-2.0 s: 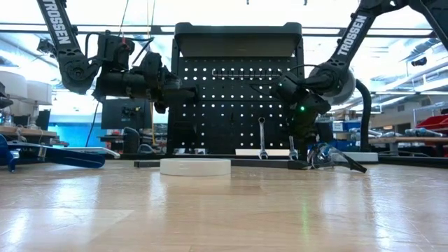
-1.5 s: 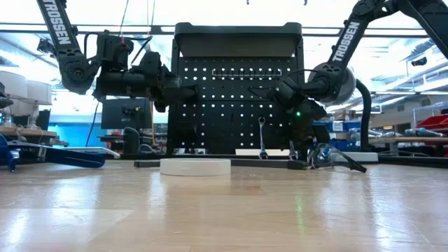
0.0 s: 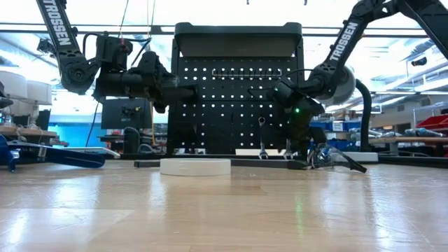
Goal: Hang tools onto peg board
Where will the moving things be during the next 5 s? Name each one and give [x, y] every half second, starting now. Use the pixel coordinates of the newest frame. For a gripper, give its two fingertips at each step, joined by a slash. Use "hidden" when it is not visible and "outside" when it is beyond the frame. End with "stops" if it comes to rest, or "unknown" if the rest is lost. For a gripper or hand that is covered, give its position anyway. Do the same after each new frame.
robot's right gripper: [278, 152]/[291, 153] [284, 153]/[290, 153] [286, 152]/[290, 152] [284, 150]/[288, 150] [284, 147]/[286, 147] [279, 135]/[282, 135] [278, 130]/[281, 130] [280, 148]/[295, 149] stops

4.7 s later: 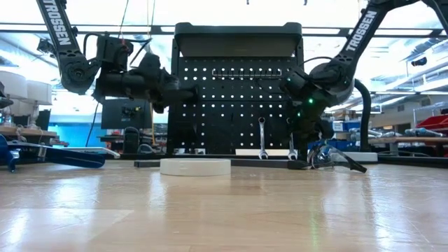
robot's left gripper: [193, 94]/[193, 86] [194, 89]/[196, 83] [194, 89]/[196, 83] [195, 89]/[195, 83] [195, 86]/[195, 79] [195, 86]/[195, 79] [195, 85]/[195, 78] [195, 84]/[195, 76] [202, 103]/[203, 97] [216, 90]/[221, 88] [247, 107]/[253, 100]
robot's right gripper: [281, 146]/[296, 147] [275, 148]/[290, 148] [277, 153]/[293, 153] [256, 137]/[271, 137] [255, 143]/[269, 144] [252, 146]/[266, 146] [252, 149]/[266, 149] [253, 149]/[266, 149] [258, 138]/[270, 134] [276, 118]/[287, 116] [272, 126]/[282, 127]

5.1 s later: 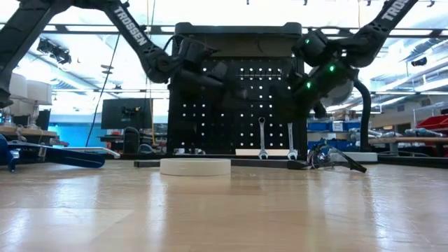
robot's left gripper: [249, 106]/[255, 98] [245, 110]/[253, 105] [256, 115]/[267, 111] [265, 123]/[280, 119] [268, 122]/[280, 121] [267, 136]/[278, 134] [264, 134]/[274, 132] [265, 131]/[275, 129] [273, 118]/[285, 117] [258, 84]/[265, 83] [186, 61]/[192, 59]
robot's right gripper: [270, 122]/[280, 124] [268, 124]/[277, 125] [278, 79]/[285, 83] [294, 49]/[299, 55] [298, 39]/[303, 45] [301, 38]/[306, 44] [302, 39]/[307, 45] [302, 39]/[307, 45] [302, 46]/[307, 51] [302, 19]/[306, 25] [277, 60]/[283, 66]

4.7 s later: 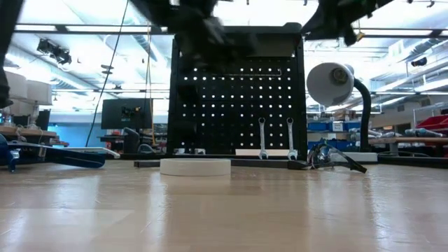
robot's left gripper: [232, 75]/[239, 73] [175, 53]/[180, 51] [174, 58]/[178, 55] [181, 32]/[183, 27] outside outside outside [212, 0]/outside [212, 7]/[216, 4] [211, 18]/[217, 13] [211, 29]/[217, 24]
robot's right gripper: [299, 33]/[304, 39] [256, 69]/[263, 75] [239, 101]/[247, 106] [217, 45]/[223, 53] [223, 8]/[227, 20] [256, 8]/[260, 19] [259, 10]/[262, 20] [259, 7]/[262, 18] outside outside/[287, 6] outside/[287, 6]

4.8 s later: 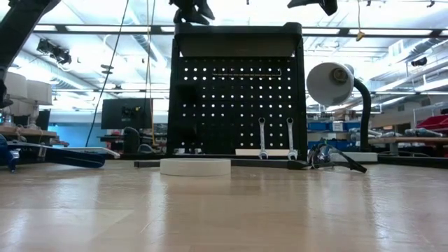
clear safety glasses: hidden hidden hidden hidden hidden hidden [201, 86] [193, 107] [184, 129] [178, 146] [179, 146]
robot's left gripper: [209, 23]/[215, 18] [210, 33]/[215, 29] [210, 33]/[211, 33] [213, 15]/[213, 14] outside outside [198, 75]/[198, 75] [183, 132]/[183, 132] [174, 143]/[180, 141] [179, 108]/[192, 101] [204, 39]/[216, 29]
robot's right gripper: outside/[287, 6] outside/[287, 5] outside/[287, 4] outside/[287, 5] [285, 0]/[290, 7] outside outside outside outside outside outside

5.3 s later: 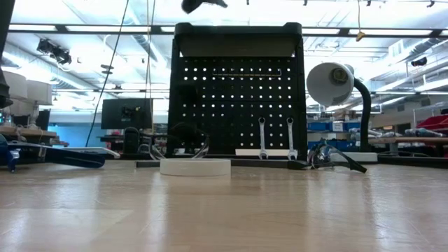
robot's left gripper: [225, 8]/outside outside outside outside outside outside outside outside outside outside outside
robot's right gripper: outside outside outside [226, 0]/[232, 4] [229, 25]/[234, 28] [234, 29]/[239, 32] [244, 31]/[250, 32] [246, 36]/[252, 33] [249, 33]/[255, 31] [229, 26]/[234, 24] outside

